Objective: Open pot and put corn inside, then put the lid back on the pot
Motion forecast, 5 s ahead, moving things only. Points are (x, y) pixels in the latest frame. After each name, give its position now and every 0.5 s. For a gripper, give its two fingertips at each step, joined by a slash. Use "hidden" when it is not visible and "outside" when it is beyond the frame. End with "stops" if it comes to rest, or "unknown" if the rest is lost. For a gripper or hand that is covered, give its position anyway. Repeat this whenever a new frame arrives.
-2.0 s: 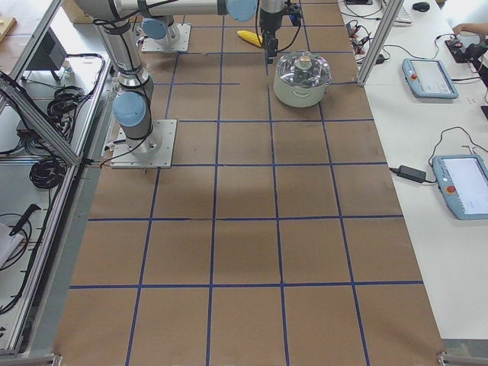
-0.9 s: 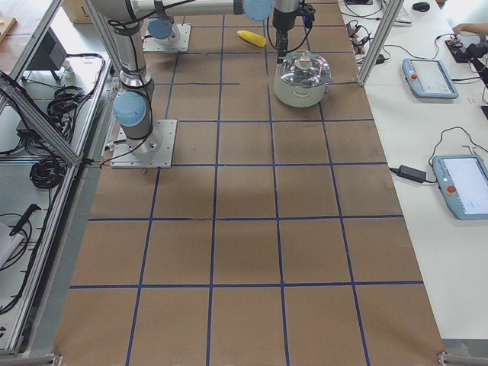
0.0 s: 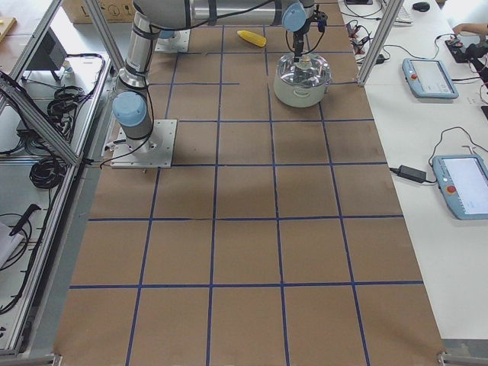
glass pot lid: (303, 68) (303, 68) (303, 68) (303, 67) (303, 65) (304, 64) (305, 76) (306, 87) (305, 93) (304, 100) (304, 100)
yellow corn cob: (252, 38) (252, 38) (252, 38) (252, 38) (252, 38) (252, 38) (252, 39) (253, 37) (262, 21) (272, 5) hidden
robot's left gripper: (253, 10)/(247, 17) (252, 19)/(246, 27) (250, 25)/(243, 33) (252, 29)/(244, 36) (254, 31)/(247, 39) (256, 32)/(249, 39) (257, 34)/(250, 41) (255, 38)/(252, 42) (262, 31)/(261, 34) (282, 6)/(282, 9) (303, 21)/(304, 23)
robot's right gripper: (295, 48)/(296, 62) (300, 54)/(300, 67) (302, 58)/(302, 70) (305, 57)/(306, 67) (304, 59)/(304, 66) (304, 52)/(305, 59) (307, 61)/(308, 70) (307, 76)/(308, 85) (306, 87)/(307, 97) stops

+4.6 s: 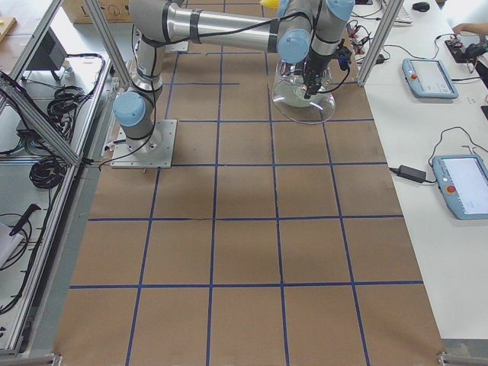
glass pot lid: (303, 101) (304, 100) (304, 100) (304, 99) (304, 99) (304, 99) (304, 99) (304, 96) (304, 88) (304, 76) (305, 65)
yellow corn cob: (273, 3) hidden hidden hidden (290, 57) (293, 66) (295, 70) (298, 71) (302, 75) stops
robot's left gripper: (286, 5)/(286, 8) (304, 26)/(305, 28) (298, 53)/(299, 56) (295, 57)/(295, 60) (297, 56)/(297, 59) (299, 56)/(300, 61) (300, 51)/(302, 63) (300, 41)/(301, 52) (300, 16)/(301, 27) outside/(296, 5) outside
robot's right gripper: (305, 89)/(307, 98) (305, 89)/(307, 98) (305, 88)/(307, 98) (305, 88)/(307, 97) (305, 88)/(307, 97) (305, 87)/(307, 97) (305, 87)/(307, 97) (306, 87)/(307, 96) (306, 83)/(308, 93) (305, 64)/(306, 72) (306, 55)/(307, 63)

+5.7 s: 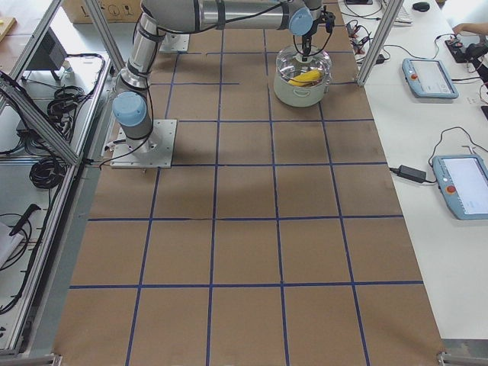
robot's right gripper: (304, 53)/(304, 61) (303, 54)/(304, 62) (305, 56)/(306, 63) (305, 58)/(305, 65) (305, 58)/(305, 66) (307, 52)/(308, 66) (309, 52)/(310, 66) (310, 51)/(311, 65) (303, 54)/(306, 68) (295, 57)/(297, 72) (291, 59)/(292, 74)

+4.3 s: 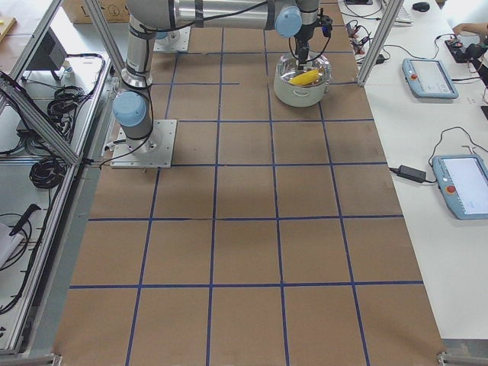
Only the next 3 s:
robot's right gripper: (298, 55)/(300, 69) (293, 60)/(294, 75) (286, 58)/(287, 73) (287, 61)/(288, 76) (287, 61)/(288, 76) (287, 60)/(288, 75) (279, 55)/(280, 70)

